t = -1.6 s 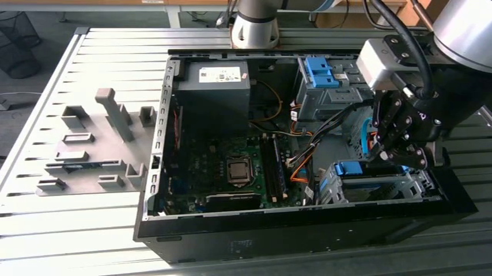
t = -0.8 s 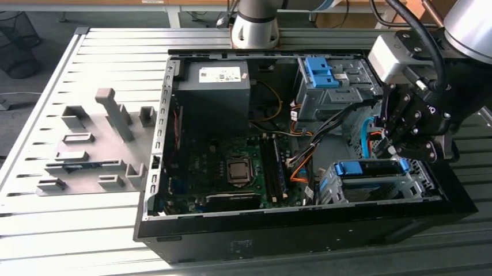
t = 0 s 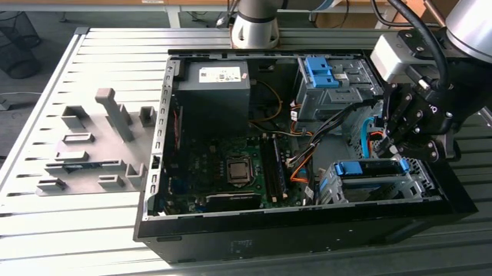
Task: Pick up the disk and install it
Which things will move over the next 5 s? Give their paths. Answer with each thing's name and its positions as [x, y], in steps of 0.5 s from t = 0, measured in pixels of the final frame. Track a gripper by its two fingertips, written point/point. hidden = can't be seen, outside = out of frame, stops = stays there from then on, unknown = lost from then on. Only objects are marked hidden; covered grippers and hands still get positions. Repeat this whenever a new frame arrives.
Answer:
gripper: [387, 151]/[387, 151] [387, 151]/[387, 151] [388, 150]/[388, 150] [387, 145]/[387, 146] [388, 140]/[388, 141] [390, 137]/[390, 138] [391, 135]/[393, 139] [395, 132]/[399, 140] stops

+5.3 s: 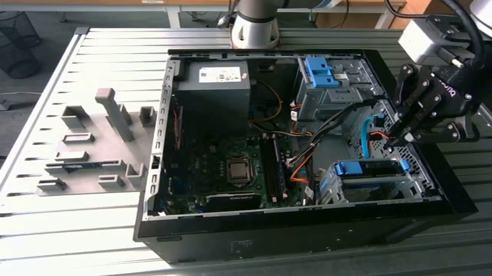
gripper: [396, 133]/[401, 141] [395, 133]/[400, 142] [393, 133]/[400, 145] [395, 137]/[397, 141] [392, 137]/[394, 141] [390, 140]/[392, 143] [391, 143]/[393, 146] [387, 144]/[388, 148] [388, 148]/[390, 152] [387, 150]/[389, 154] [388, 153]/[390, 157]

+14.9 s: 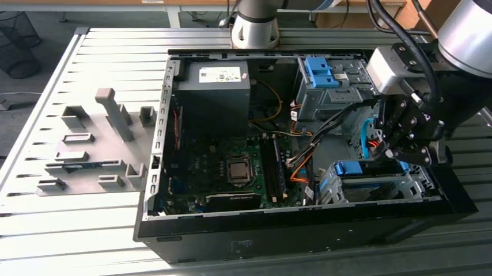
gripper: [384, 154]/[384, 154] [381, 154]/[382, 154] [386, 148]/[387, 148] [386, 144]/[387, 145] [384, 142]/[384, 142] [385, 134]/[385, 135] [382, 129]/[383, 129] [384, 123]/[384, 124] [383, 118]/[383, 118] [382, 115]/[382, 116] [380, 114]/[381, 116]

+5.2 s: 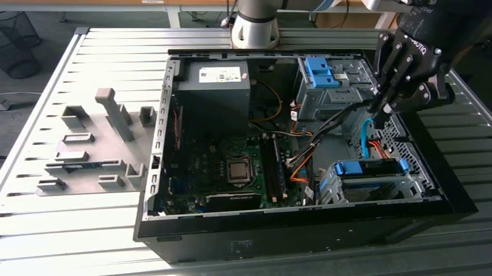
gripper: [378, 111]/[381, 116] [376, 109]/[380, 116] [375, 111]/[379, 118] [375, 115]/[379, 122] [376, 120]/[380, 126] [376, 125]/[380, 131] [376, 128]/[378, 131] [376, 130]/[377, 133] [373, 127]/[375, 130] [371, 124]/[372, 127] [373, 133]/[375, 136]

